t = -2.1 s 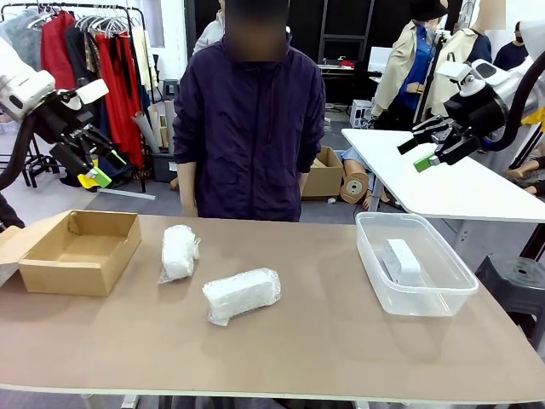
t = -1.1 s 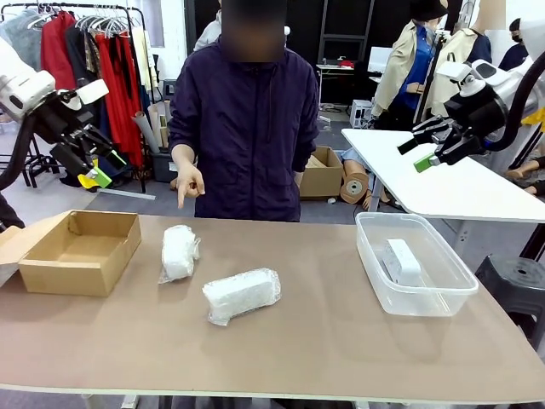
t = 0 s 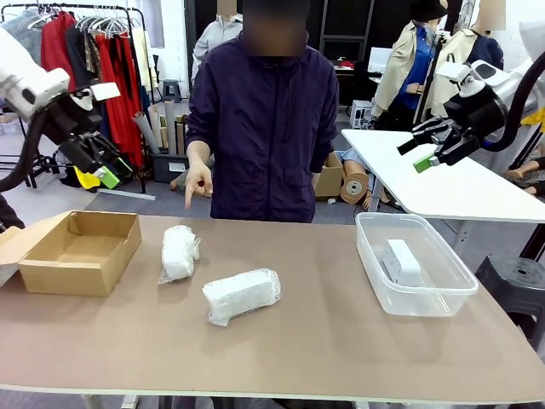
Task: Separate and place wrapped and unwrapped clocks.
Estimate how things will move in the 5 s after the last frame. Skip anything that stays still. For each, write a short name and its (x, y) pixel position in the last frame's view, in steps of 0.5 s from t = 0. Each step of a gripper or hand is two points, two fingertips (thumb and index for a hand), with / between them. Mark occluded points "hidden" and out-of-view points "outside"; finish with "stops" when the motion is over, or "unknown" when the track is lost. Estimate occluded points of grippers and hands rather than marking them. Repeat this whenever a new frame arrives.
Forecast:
human hand on the left: (209, 192)/(187, 208) (215, 193)/(191, 204) stops
robot's left gripper: (115, 185)/(129, 173) (153, 170)/(149, 162) (158, 174)/(150, 165) (166, 171)/(143, 164) (182, 197)/(147, 197) (197, 211)/(164, 215) (198, 214)/(164, 217) (196, 228)/(163, 232) (193, 237)/(160, 242) (192, 250)/(160, 256) (187, 253)/(169, 256)

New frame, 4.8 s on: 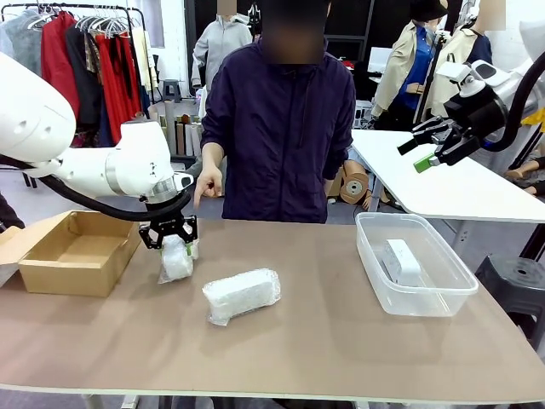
bubble-wrapped white clock: (178, 254) (177, 231) (176, 208) (186, 179) (193, 168) (193, 168) (193, 168) (193, 168) (177, 157) (149, 139) (110, 168)
robot's left gripper: (189, 252)/(165, 256) (188, 248)/(170, 252) (187, 214)/(167, 215) (200, 174)/(179, 174) (207, 166)/(186, 165) (208, 168)/(187, 167) (208, 168)/(187, 167) (208, 168)/(187, 167) (205, 165)/(184, 164) (163, 143)/(137, 138) (107, 177)/(82, 172)

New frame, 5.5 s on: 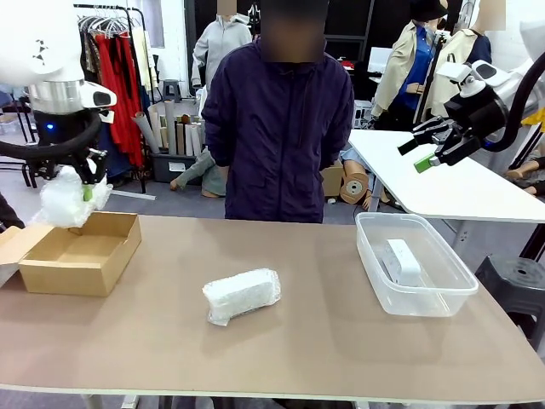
bubble-wrapped white clock: (71, 197) (77, 199) (63, 208) (53, 206) (71, 214) (73, 217) (59, 229) (59, 239) (66, 242) (69, 243) (71, 244)
robot's left gripper: (87, 198)/(62, 195) (93, 199)/(68, 196) (78, 208)/(54, 204) (65, 207)/(44, 202) (81, 215)/(63, 211) (84, 218)/(65, 215) (67, 234)/(48, 230) (67, 245)/(49, 241) (76, 244)/(58, 240) (83, 242)/(54, 235) (90, 229)/(57, 222)

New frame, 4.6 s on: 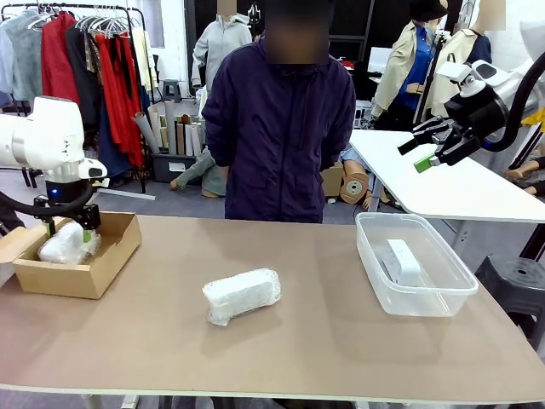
robot's left gripper: (85, 240)/(53, 233) (91, 228)/(58, 221) (91, 229)/(58, 222) (91, 229)/(59, 222) (98, 214)/(73, 202) (122, 183)/(105, 167) (134, 168)/(131, 150) (108, 167)/(129, 146) (109, 154)/(122, 133) (115, 159)/(126, 142) (117, 158)/(127, 142)

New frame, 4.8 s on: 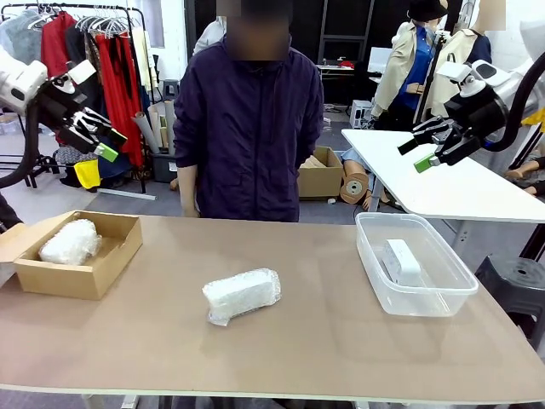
human hand on the left: outside (222, 197)/(216, 206) (239, 206)/(229, 222) (252, 213)/(237, 235) (249, 210)/(233, 231) (253, 207)/(236, 228) stops

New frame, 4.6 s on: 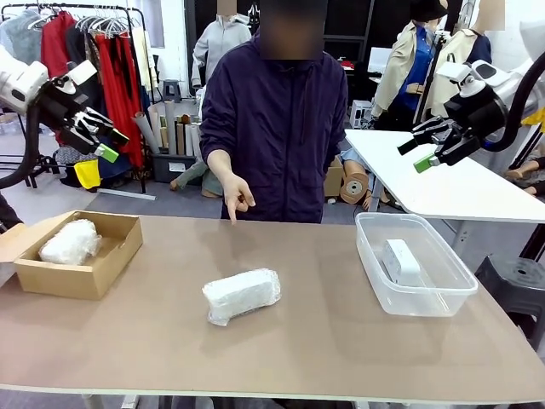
human hand on the left: (254, 205)/(234, 224) (253, 205)/(234, 225) (253, 205)/(234, 225) (254, 205)/(235, 225) (256, 204)/(238, 224) (259, 204)/(242, 224) (260, 205)/(244, 225) stops
robot's left gripper: (116, 158)/(127, 142) (116, 158)/(127, 142) (139, 162)/(149, 148) (178, 193)/(186, 174) (199, 225)/(205, 207) (198, 217)/(203, 199) (208, 234)/(209, 216) (228, 246)/(225, 226) (238, 272)/(231, 248) (244, 275)/(237, 251) (244, 278)/(233, 255)

